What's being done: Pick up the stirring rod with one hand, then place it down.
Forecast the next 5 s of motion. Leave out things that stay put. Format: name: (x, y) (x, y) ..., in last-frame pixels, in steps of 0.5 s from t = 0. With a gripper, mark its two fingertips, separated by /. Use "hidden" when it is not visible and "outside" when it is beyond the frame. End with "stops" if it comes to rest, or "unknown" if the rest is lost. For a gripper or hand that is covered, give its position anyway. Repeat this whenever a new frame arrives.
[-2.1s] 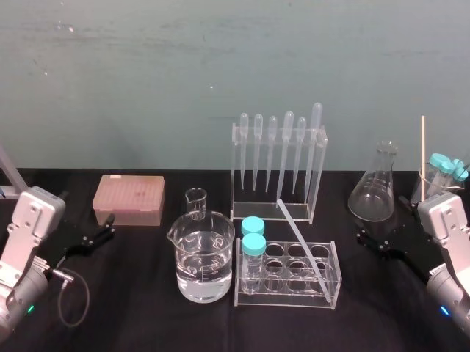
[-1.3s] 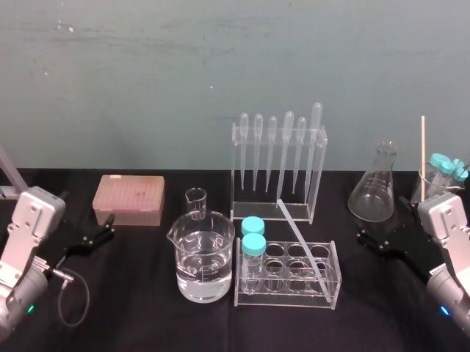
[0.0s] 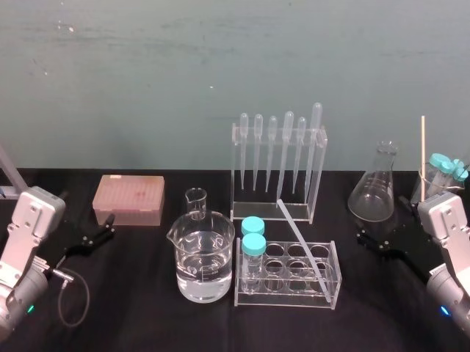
translucent white stirring rod: (304, 251) (304, 251) (304, 251) (304, 251) (304, 251) (304, 251) (304, 251) (305, 251) (306, 249) (309, 238) (319, 193)
robot's right gripper: (357, 220)/(397, 199) (357, 220)/(397, 199) (360, 198)/(403, 176) (303, 199)/(343, 160) (279, 221)/(309, 189) (269, 237)/(294, 211) (269, 236)/(295, 210) (274, 230)/(289, 215) (283, 225)/(286, 222) (287, 217)/(289, 215) (304, 158)/(306, 156)

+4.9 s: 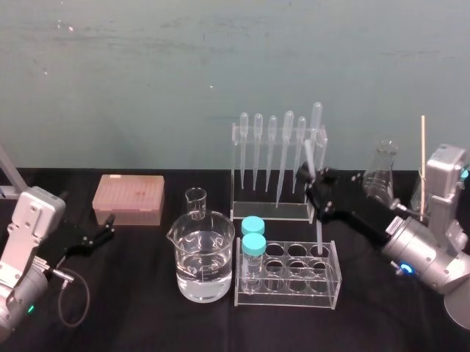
translucent white stirring rod: (315, 197) (333, 181) (334, 189) (333, 188) (333, 188) (333, 188) (333, 188) (333, 188) (333, 188) (333, 190) (330, 195)
robot's right gripper: (298, 170)/(301, 167) (320, 155)/(322, 152) (320, 163)/(323, 160) stops

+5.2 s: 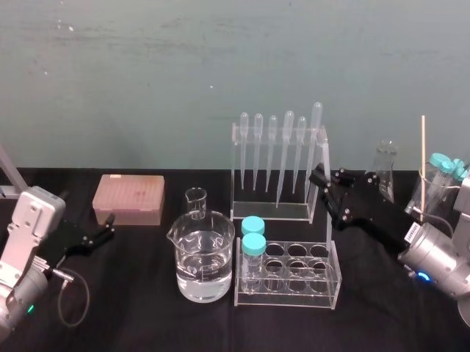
translucent white stirring rod: (328, 197) (320, 216) (313, 229) (309, 240) (308, 246) (306, 250) stops
robot's right gripper: (312, 171)/(315, 168) (302, 194)/(304, 190) (294, 203)/(296, 199) (288, 220)/(289, 217) (288, 223)/(289, 220) (286, 224)/(289, 218) (279, 230)/(291, 210) (273, 227)/(294, 192) (311, 168)/(343, 140) (338, 203)/(371, 188) (340, 199)/(374, 184)

